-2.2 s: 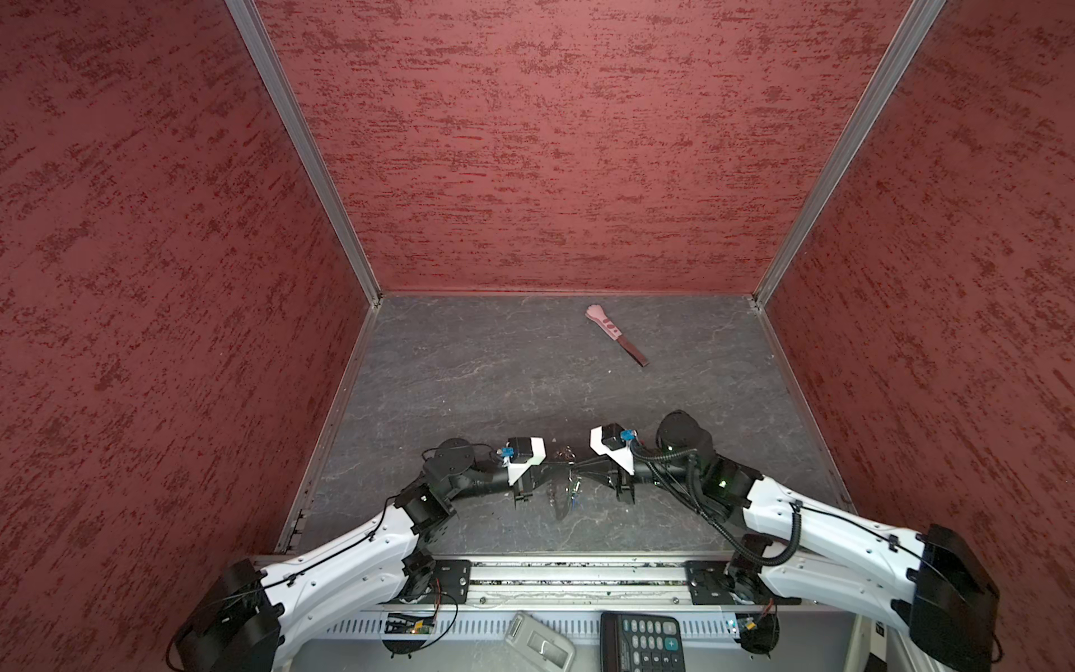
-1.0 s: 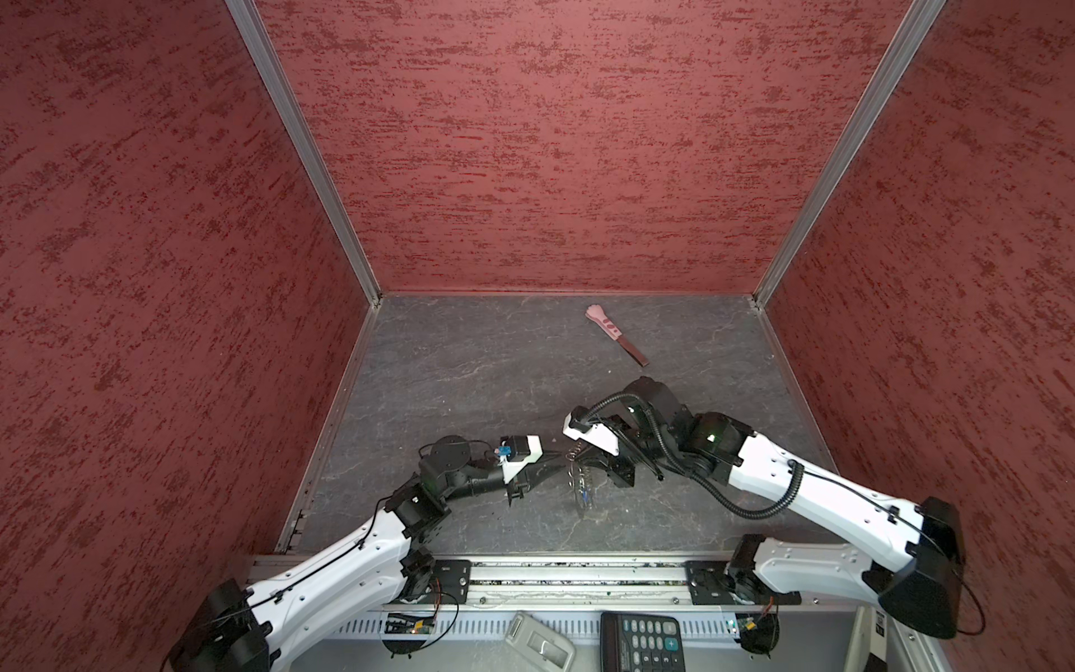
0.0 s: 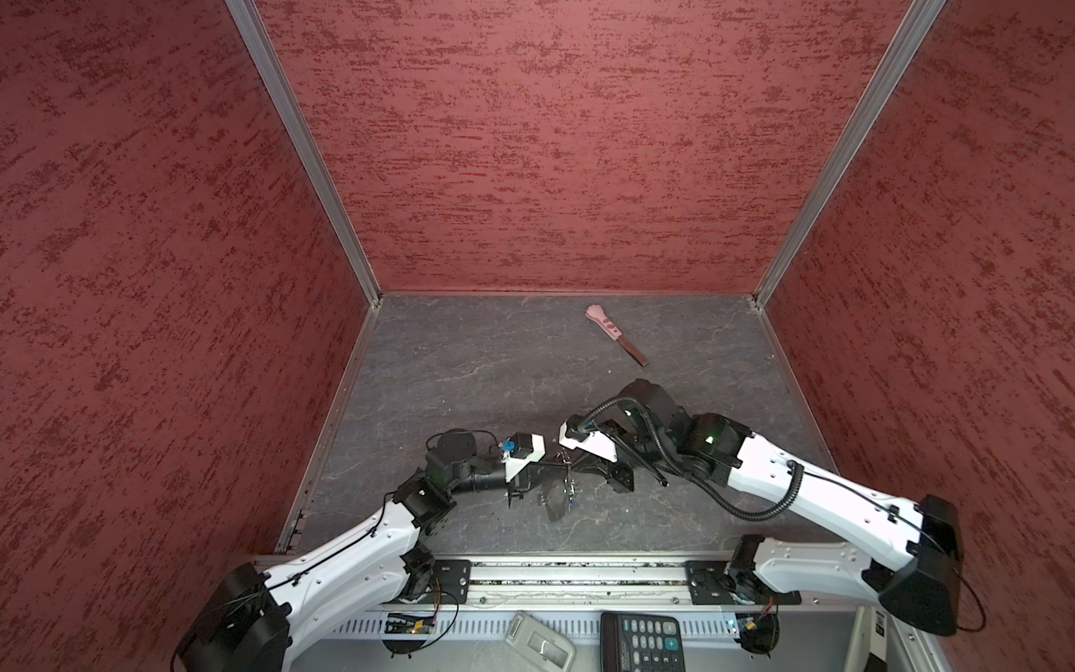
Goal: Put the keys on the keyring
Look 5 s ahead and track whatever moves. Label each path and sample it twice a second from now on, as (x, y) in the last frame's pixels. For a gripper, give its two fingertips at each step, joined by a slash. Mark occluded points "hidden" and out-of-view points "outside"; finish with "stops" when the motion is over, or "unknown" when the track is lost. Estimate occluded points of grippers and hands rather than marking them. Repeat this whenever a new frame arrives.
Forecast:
robot's right gripper: (572, 469)/(572, 469) (572, 469)/(572, 469) (572, 471)/(572, 469) (597, 443)/(607, 424) (618, 432)/(633, 428) (629, 445)/(641, 446) (627, 447)/(636, 447) (627, 447)/(631, 447) (628, 442)/(629, 442) (623, 445)/(625, 445) (617, 444)/(624, 443)

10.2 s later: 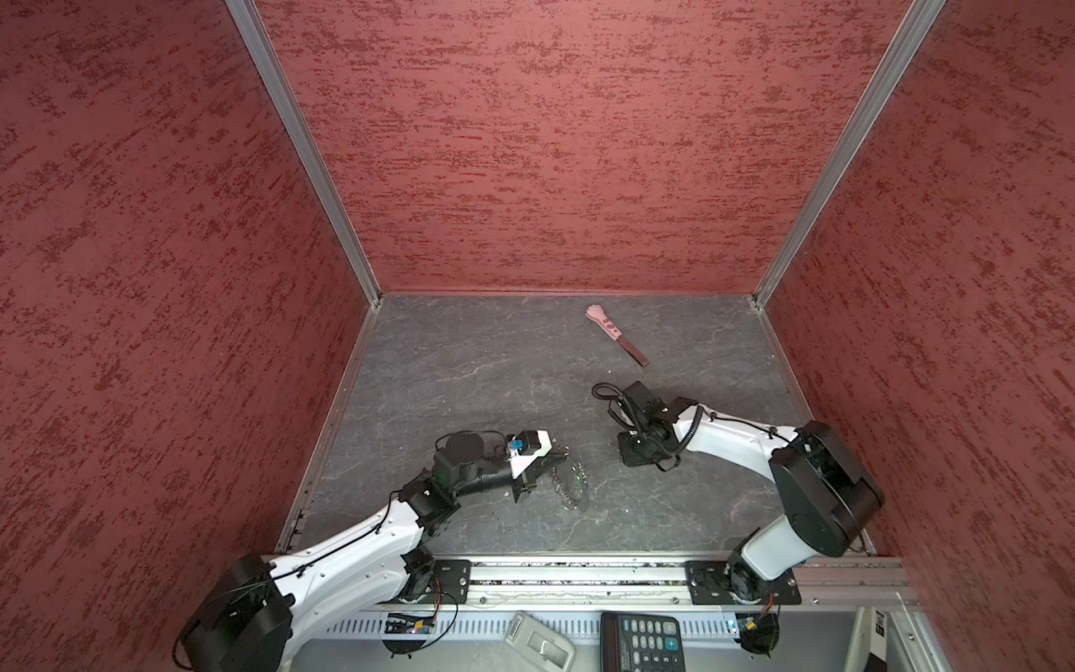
robot's right gripper: (627, 458)/(633, 457) (625, 459)/(633, 458) (620, 456)/(630, 455) (620, 457)/(630, 455) (617, 457)/(623, 456) (618, 455)/(621, 455) stops

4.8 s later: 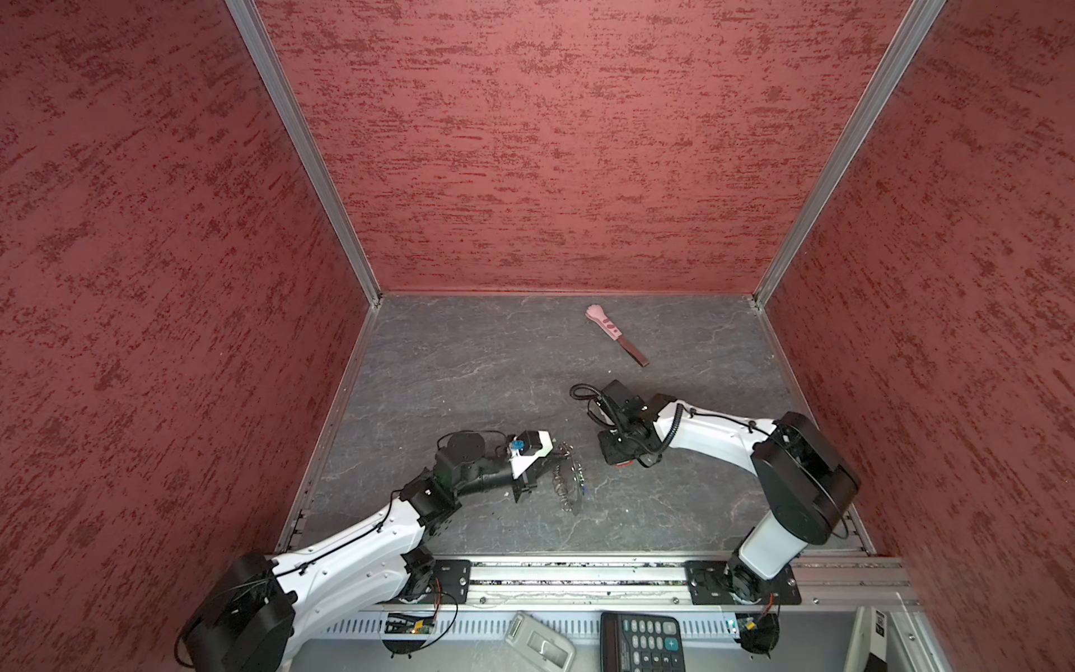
red-capped key: (620, 460) (620, 460) (620, 460) (620, 460) (608, 435) (598, 432) (588, 449) (588, 459) (584, 463) (590, 478) (591, 487)
robot's left gripper: (566, 458)/(566, 459) (566, 458)/(566, 459) (566, 458)/(566, 459) (566, 458)/(566, 459) (570, 458)/(570, 459) (577, 450)/(577, 450) (571, 451)/(571, 452) (572, 459)/(572, 459) (573, 465)/(573, 465) (580, 482)/(580, 482) (579, 484)/(579, 485)
robot's right gripper: (610, 453)/(614, 453) (610, 453)/(612, 452) (610, 455)/(612, 454) (610, 452)/(611, 452) (608, 422)/(608, 422) (602, 414)/(602, 414) (590, 435)/(591, 435) (585, 448)/(585, 448) (584, 460)/(584, 460) (588, 469)/(588, 469) (588, 482)/(588, 482)

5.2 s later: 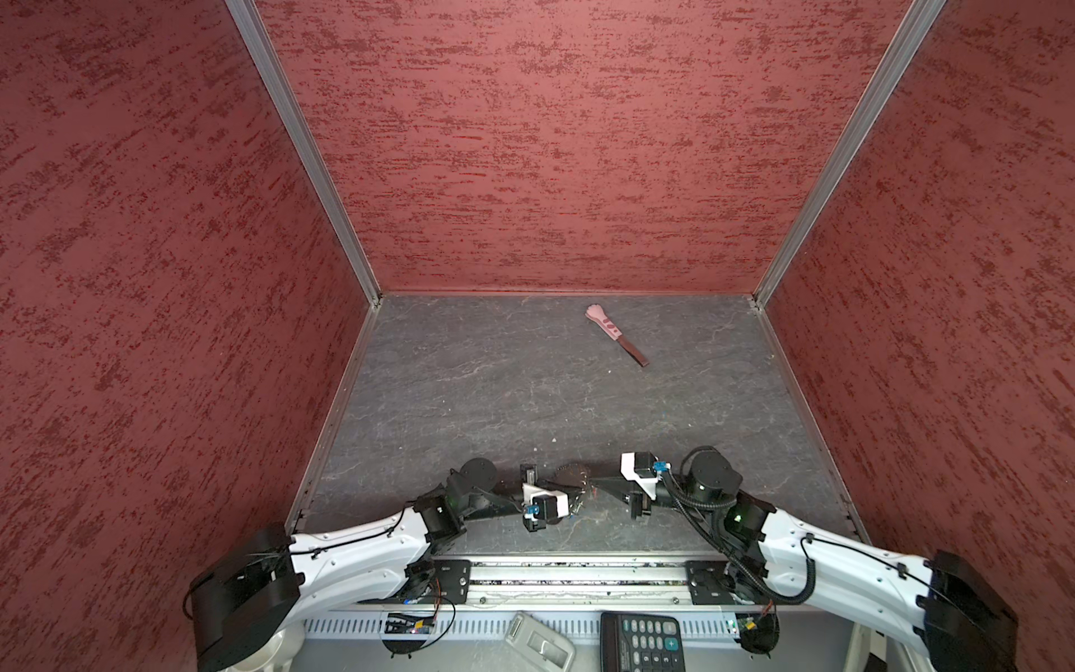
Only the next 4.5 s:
red-capped key: (591, 487) (593, 484) (593, 484) (593, 481) (593, 476) (591, 465) (590, 460) (588, 460) (586, 467) (585, 480)
robot's left gripper: (581, 491)/(581, 491) (581, 491)/(581, 492) (581, 491)/(581, 491) (571, 472)/(572, 473) (573, 457)/(573, 458) (575, 448)/(575, 449) (577, 452)/(578, 453) (578, 455)/(578, 456) (578, 475)/(578, 475) (579, 484)/(579, 484)
robot's right gripper: (589, 482)/(589, 482) (592, 479)/(592, 479) (593, 480)/(593, 480) (593, 479)/(593, 479) (592, 463)/(592, 463) (591, 456)/(591, 456) (591, 451)/(591, 451) (588, 447)/(588, 447) (586, 459)/(586, 459) (584, 478)/(584, 478)

